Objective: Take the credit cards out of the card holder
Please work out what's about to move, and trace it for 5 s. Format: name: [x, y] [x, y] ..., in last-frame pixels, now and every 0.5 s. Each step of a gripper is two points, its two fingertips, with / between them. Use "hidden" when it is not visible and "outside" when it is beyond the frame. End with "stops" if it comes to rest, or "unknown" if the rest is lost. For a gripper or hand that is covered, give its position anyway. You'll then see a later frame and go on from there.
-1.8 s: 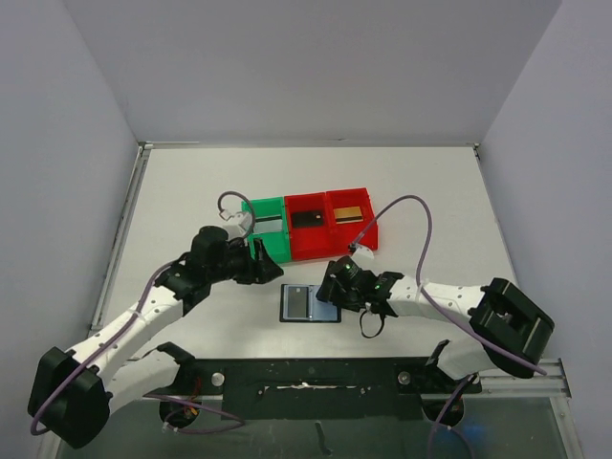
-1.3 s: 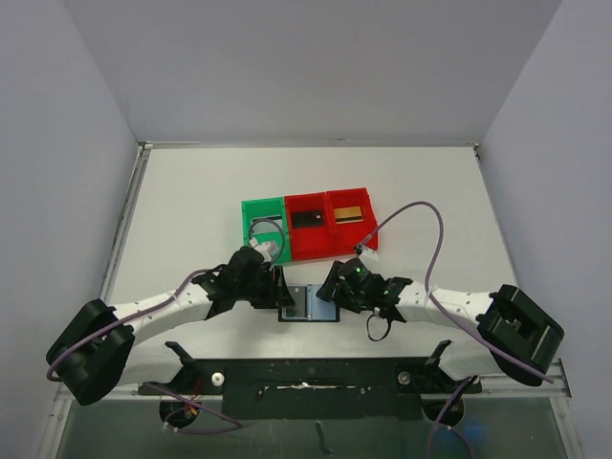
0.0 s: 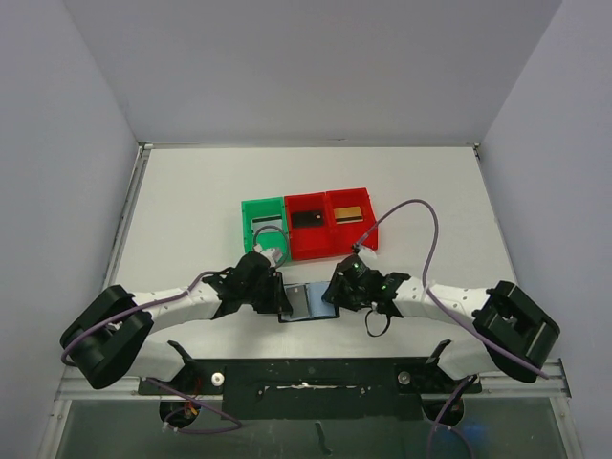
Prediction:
robot's left gripper: [290, 310]/[292, 310] [286, 305]/[291, 305] [284, 302]/[291, 301] [284, 304]/[292, 303] [288, 302]/[295, 301] [289, 303]/[294, 302] [288, 303]/[292, 302] [287, 303]/[291, 302] [294, 289]/[301, 288] [296, 302]/[301, 302] [296, 302]/[300, 302]
robot's right gripper: [323, 298]/[331, 301] [310, 284]/[323, 288] [299, 290]/[306, 293] [302, 294]/[306, 296] [304, 298]/[307, 299] [303, 299]/[304, 300] [308, 298]/[308, 298] [313, 298]/[313, 298] stops

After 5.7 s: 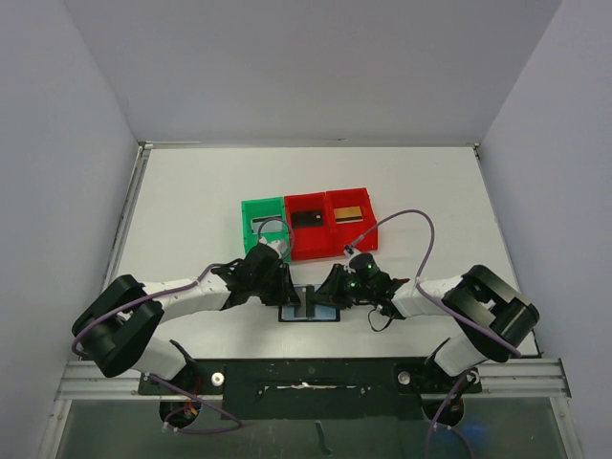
black credit card: [304, 301] [310, 301] [310, 301] [310, 301] [310, 301] [314, 300] [328, 288] [341, 267] [344, 241] [318, 210] hidden
robot's left gripper: [296, 302]/[299, 302] [296, 303]/[299, 302] [297, 303]/[299, 303] [297, 303]/[299, 303] [298, 303]/[299, 303] [297, 303]/[299, 303] [289, 294]/[294, 294] [247, 249]/[261, 248] [203, 250]/[223, 247] [197, 247]/[221, 243] [192, 246]/[218, 241]
robot's right gripper: [310, 299]/[312, 300] [317, 297]/[320, 298] [312, 297]/[314, 299] [313, 298]/[313, 298] [312, 297]/[314, 298] [315, 297]/[315, 297] [329, 288]/[329, 288] [343, 268]/[343, 268] [346, 244]/[346, 244] [321, 216]/[321, 216] [309, 223]/[309, 223]

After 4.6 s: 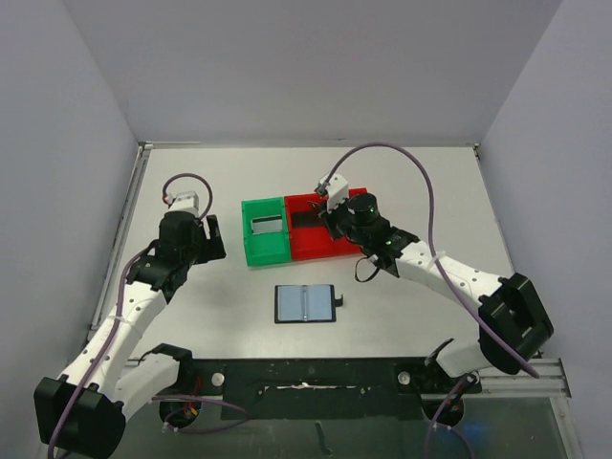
black credit card: [316, 207] hidden [300, 219] hidden hidden hidden hidden hidden [307, 219] stops
robot's right gripper: [318, 216]/[318, 216] [310, 223]/[310, 223] [313, 209]/[313, 209] [307, 213]/[307, 213] [306, 209]/[306, 208] [306, 217]/[306, 215] [305, 222]/[307, 212] [304, 221]/[307, 209] [303, 205]/[315, 190] [318, 229]/[343, 230] [291, 274]/[315, 274]

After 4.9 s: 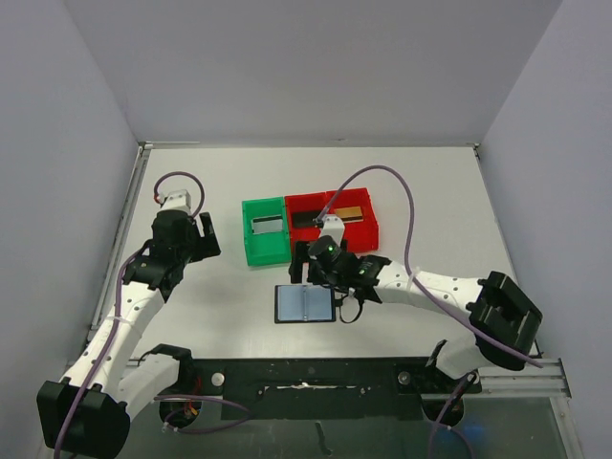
robot's left gripper: [189, 246]/[215, 240] [188, 245]/[214, 239] [188, 245]/[214, 239] [188, 245]/[214, 239] [240, 261]/[256, 256] [278, 301]/[290, 296] [254, 289]/[267, 281] [228, 285]/[241, 275] [228, 286]/[241, 275] [223, 285]/[237, 274] [223, 286]/[236, 275]
robot's right gripper: [291, 268]/[318, 268] [289, 287]/[308, 287] [286, 293]/[301, 293] [294, 293]/[296, 293] [294, 292]/[296, 293] [294, 292]/[297, 294] [279, 291]/[295, 293] [277, 297]/[302, 294] [272, 299]/[297, 295] [270, 301]/[293, 295] [273, 301]/[288, 297]

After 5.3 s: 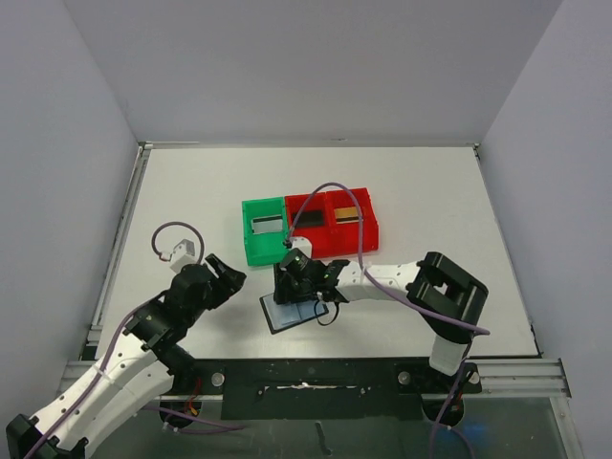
robot's left gripper: [230, 286]/[244, 275] [262, 297]/[274, 290] [274, 301]/[283, 294] [237, 286]/[248, 276] [230, 290]/[242, 280] [230, 290]/[241, 279] [239, 289]/[251, 279] [271, 300]/[281, 292] [273, 303]/[284, 295] [276, 302]/[287, 295] [283, 303]/[292, 295]

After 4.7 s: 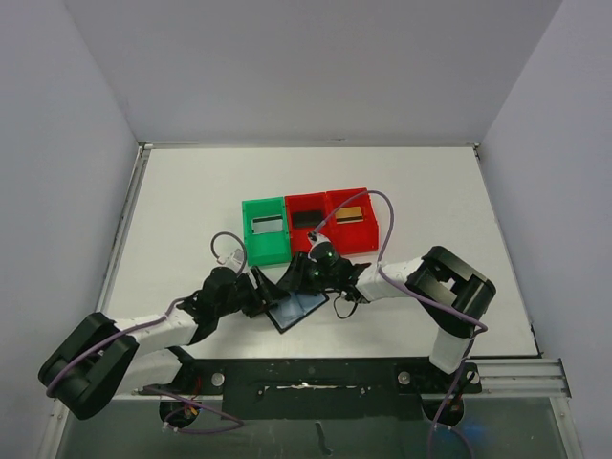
black card holder with clear sleeves: [295, 301] [295, 299] [297, 299] [302, 299] [305, 300] stops
robot's left gripper: [278, 303]/[289, 295] [283, 302]/[293, 295] [287, 301]/[295, 294] [294, 300]/[302, 294] [302, 294]/[309, 289] [308, 293]/[314, 288] [317, 278]/[323, 274] [320, 282]/[328, 278] [282, 262]/[294, 256] [265, 294]/[278, 287] [266, 297]/[282, 288]
robot's right gripper: [277, 287]/[286, 290] [279, 288]/[287, 291] [284, 288]/[294, 294] [289, 287]/[298, 293] [296, 283]/[306, 290] [305, 281]/[316, 290] [326, 282]/[340, 291] [336, 290]/[345, 295] [318, 285]/[326, 287] [313, 271]/[325, 273] [321, 286]/[334, 287]

